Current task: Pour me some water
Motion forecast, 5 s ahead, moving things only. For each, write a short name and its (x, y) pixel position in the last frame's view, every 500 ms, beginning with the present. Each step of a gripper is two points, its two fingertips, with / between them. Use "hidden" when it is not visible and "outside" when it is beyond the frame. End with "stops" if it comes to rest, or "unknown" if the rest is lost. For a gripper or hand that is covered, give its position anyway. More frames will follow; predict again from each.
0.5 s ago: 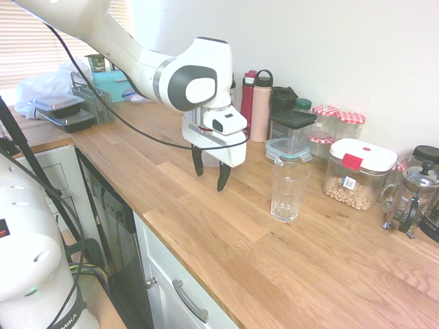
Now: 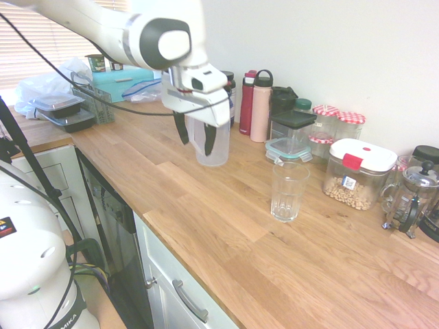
clear plastic pitcher with blue lid: (211, 130) (211, 130) (211, 130) (211, 129) (212, 128) (213, 127) (200, 122) (194, 131) (214, 157) (253, 186) (293, 198)
gripper: (209, 152)/(188, 142) (190, 120)/(169, 115) (203, 123)/(184, 118) (209, 127)/(195, 123) (205, 126)/(199, 124) (204, 125)/(202, 125) (186, 114)/(184, 114) (174, 126)/(172, 125) (200, 156)/(197, 155) (248, 182)/(244, 180) (303, 185)/(298, 184)

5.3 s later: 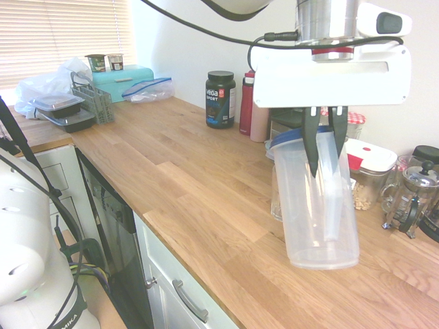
clear plastic pitcher with blue lid: (315, 199) (319, 180) (322, 180) (327, 182) (300, 174) (263, 165) (227, 155) (211, 146) (198, 137) (197, 134) (201, 132)
gripper: (324, 169)/(319, 169) (320, 133)/(316, 134) (325, 140)/(321, 140) (332, 138)/(328, 138) (331, 151)/(326, 151) (294, 178)/(290, 178) (226, 150)/(222, 150) (192, 110)/(190, 110) (180, 128)/(178, 127) (183, 133)/(182, 132) (188, 130)/(187, 129)

